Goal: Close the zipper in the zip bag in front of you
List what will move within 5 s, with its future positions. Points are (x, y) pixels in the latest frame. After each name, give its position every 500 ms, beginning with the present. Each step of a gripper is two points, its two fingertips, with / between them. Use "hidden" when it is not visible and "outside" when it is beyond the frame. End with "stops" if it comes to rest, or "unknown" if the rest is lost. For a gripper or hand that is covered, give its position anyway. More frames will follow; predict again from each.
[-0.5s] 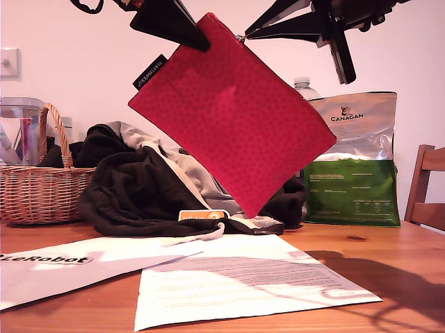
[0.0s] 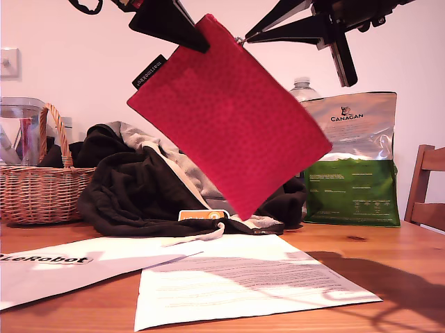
pink zipper pouch: (227, 118) (223, 119) (218, 121) (214, 123) (214, 124) (215, 124) (218, 124) (222, 125) (216, 124) (214, 138) (229, 161)
robot's left gripper: (207, 48)/(207, 49) (206, 49)/(206, 49) (206, 49)/(206, 49) (206, 50)/(206, 50) (206, 50)/(206, 50) (206, 49)/(206, 50) (207, 49)/(207, 49) (207, 49)/(207, 49) (207, 50)/(207, 50) (205, 58)/(205, 58) (232, 96)/(232, 96)
robot's right gripper: (247, 41)/(247, 42) (252, 60)/(252, 61) (260, 76)/(260, 76) (269, 92)/(270, 92) (280, 107)/(281, 107) (295, 123)/(296, 123) (307, 134)/(308, 135) (329, 151)/(330, 151) (313, 140)/(320, 145) (308, 122)/(315, 129) (324, 127)/(325, 127)

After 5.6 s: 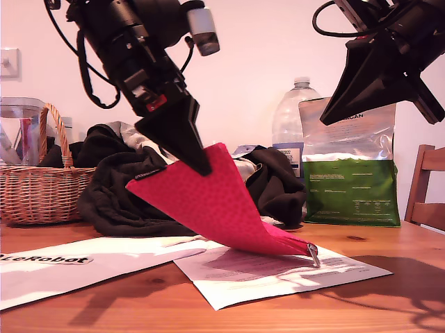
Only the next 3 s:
pink zipper pouch: (213, 206) (213, 211) (216, 230) (218, 249) (219, 260) stops
robot's left gripper: (213, 176)/(213, 176) (210, 179)/(208, 179) (192, 174)/(192, 171) (214, 146)/(214, 146) (224, 124)/(224, 124) (168, 67)/(168, 67) outside
robot's right gripper: (322, 125)/(322, 125) (319, 122)/(320, 122) (320, 123)/(320, 123) (330, 117)/(330, 118) (344, 131)/(344, 131) (408, 40)/(409, 40) outside

